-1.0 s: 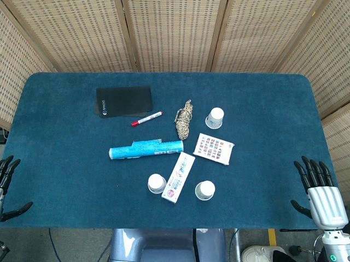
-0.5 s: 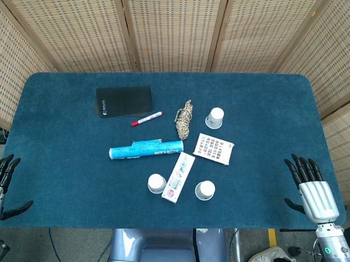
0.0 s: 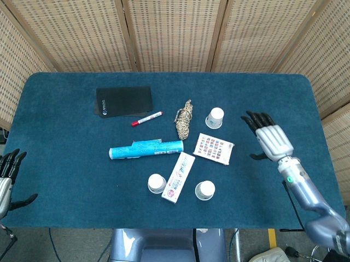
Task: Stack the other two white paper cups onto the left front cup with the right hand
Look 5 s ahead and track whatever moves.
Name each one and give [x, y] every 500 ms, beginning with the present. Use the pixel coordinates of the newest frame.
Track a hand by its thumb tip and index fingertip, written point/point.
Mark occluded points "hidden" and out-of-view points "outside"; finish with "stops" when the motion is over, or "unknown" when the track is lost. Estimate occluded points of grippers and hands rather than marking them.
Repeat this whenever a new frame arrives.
white paper cup: [215, 118] [215, 118] [215, 118] [214, 117] [196, 118] [168, 159] [155, 180] stops
left hand: [37, 194]/[26, 152] [36, 187]/[22, 146] [32, 185]/[17, 144] [32, 184]/[17, 144] [35, 187]/[21, 146] [38, 190]/[26, 148] [36, 191]/[24, 149] [36, 192]/[24, 150] [36, 193]/[24, 150] [36, 193]/[24, 151] [39, 194]/[29, 152]
right hand: [250, 156]/[241, 117] [224, 127]/[216, 91] [217, 127]/[211, 99] [214, 121]/[211, 108] [197, 123]/[191, 108] [171, 165]/[160, 151] [158, 185]/[143, 173] [156, 191]/[140, 178] [160, 192]/[137, 177] [176, 186]/[154, 165] [213, 199]/[186, 170]

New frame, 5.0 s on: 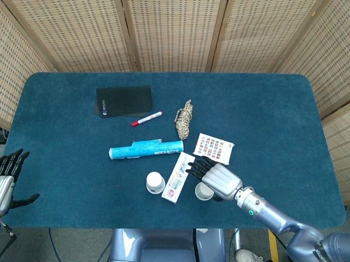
white paper cup: [205, 191] [205, 191] [205, 191] [200, 189] [183, 182] [167, 182] [157, 182] [154, 180] [155, 182] stops
right hand: [213, 199]/[186, 170] [218, 206]/[195, 181] [217, 201]/[199, 180] [209, 196]/[197, 179] [193, 189]/[180, 171] [178, 189]/[163, 170] [166, 188]/[152, 170] [165, 189]/[145, 166] [172, 188]/[147, 161] [211, 169]/[187, 141] [267, 179]/[257, 146]

